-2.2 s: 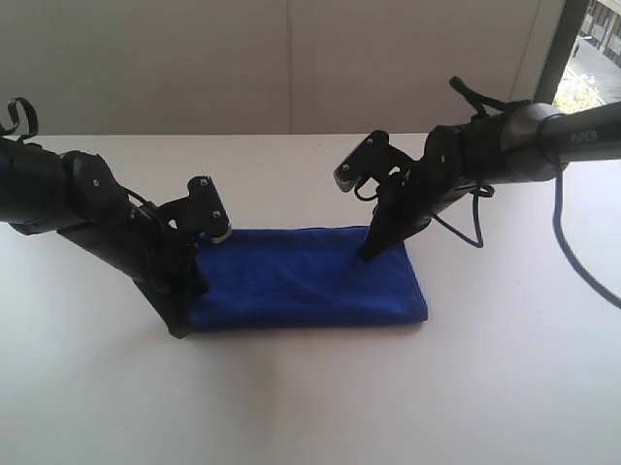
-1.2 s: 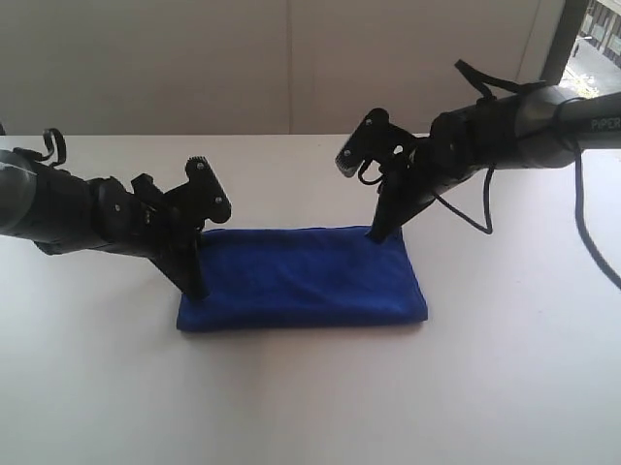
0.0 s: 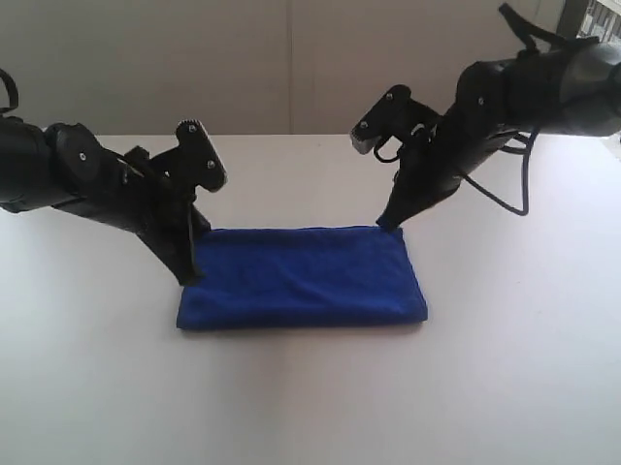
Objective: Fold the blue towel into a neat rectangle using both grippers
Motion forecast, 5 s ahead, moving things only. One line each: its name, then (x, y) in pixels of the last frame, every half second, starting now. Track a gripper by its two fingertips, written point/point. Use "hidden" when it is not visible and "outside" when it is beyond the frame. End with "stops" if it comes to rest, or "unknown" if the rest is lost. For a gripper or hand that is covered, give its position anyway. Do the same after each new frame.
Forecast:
robot's left gripper: (210, 233)/(212, 236) (233, 296)/(234, 298) (252, 306)/(253, 308) (251, 296)/(253, 298) (236, 310)/(237, 312) (235, 268)/(236, 271) (127, 153)/(130, 155) outside outside outside outside
robot's right gripper: (398, 205)/(398, 205) (344, 274)/(345, 274) (340, 321)/(340, 321) (365, 294)/(365, 294) (396, 312)/(396, 312) (394, 260)/(394, 260) (447, 117)/(447, 117) (601, 99)/(601, 99) outside stops

